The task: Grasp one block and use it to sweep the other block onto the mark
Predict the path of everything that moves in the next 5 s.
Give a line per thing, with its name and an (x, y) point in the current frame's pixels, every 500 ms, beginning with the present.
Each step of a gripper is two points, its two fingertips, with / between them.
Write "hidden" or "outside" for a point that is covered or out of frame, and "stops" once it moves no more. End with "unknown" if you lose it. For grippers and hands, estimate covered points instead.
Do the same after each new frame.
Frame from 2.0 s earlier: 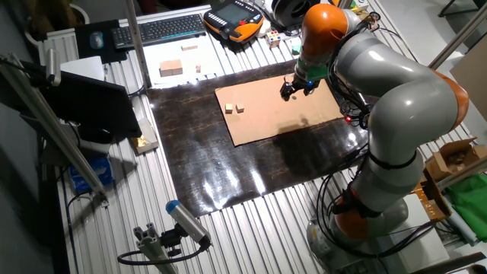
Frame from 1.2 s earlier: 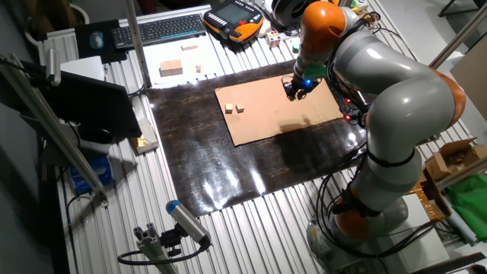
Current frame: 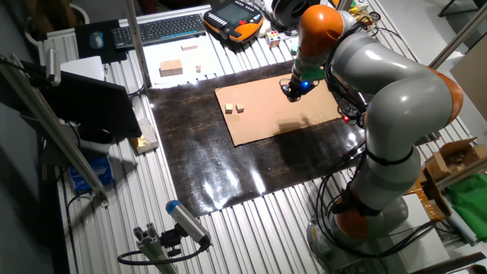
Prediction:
gripper: (291, 100)/(291, 100) (284, 105)/(284, 105) (279, 109)/(279, 109) (276, 110)/(276, 110) (272, 110)/(272, 110) (267, 110)/(268, 110) (266, 111)/(266, 111) (266, 111)/(266, 111) (266, 111)/(266, 111) (265, 110)/(265, 111) (254, 108)/(255, 108)

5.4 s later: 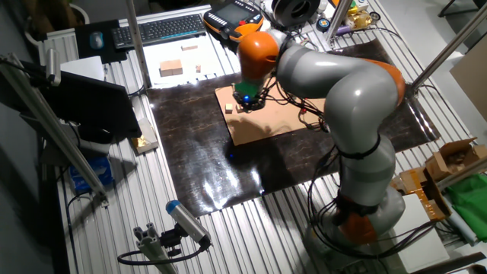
gripper: (245, 109)/(245, 109) (239, 110)/(239, 110) (238, 110)/(238, 110) (235, 110)/(236, 110) (234, 110)/(234, 110) (234, 110)/(234, 110) (234, 110)/(234, 110) (233, 110)/(233, 110) (231, 106)/(231, 106) (230, 105)/(230, 105) (228, 102)/(230, 108)

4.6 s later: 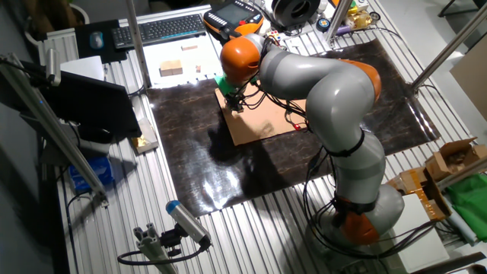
gripper: (230, 105)/(230, 105) (227, 101)/(230, 108) (227, 95)/(230, 112) (228, 97)/(228, 114) (229, 98)/(227, 114) (228, 99)/(229, 114) (228, 100)/(229, 114) (227, 102)/(229, 114) (227, 105)/(229, 111) stops

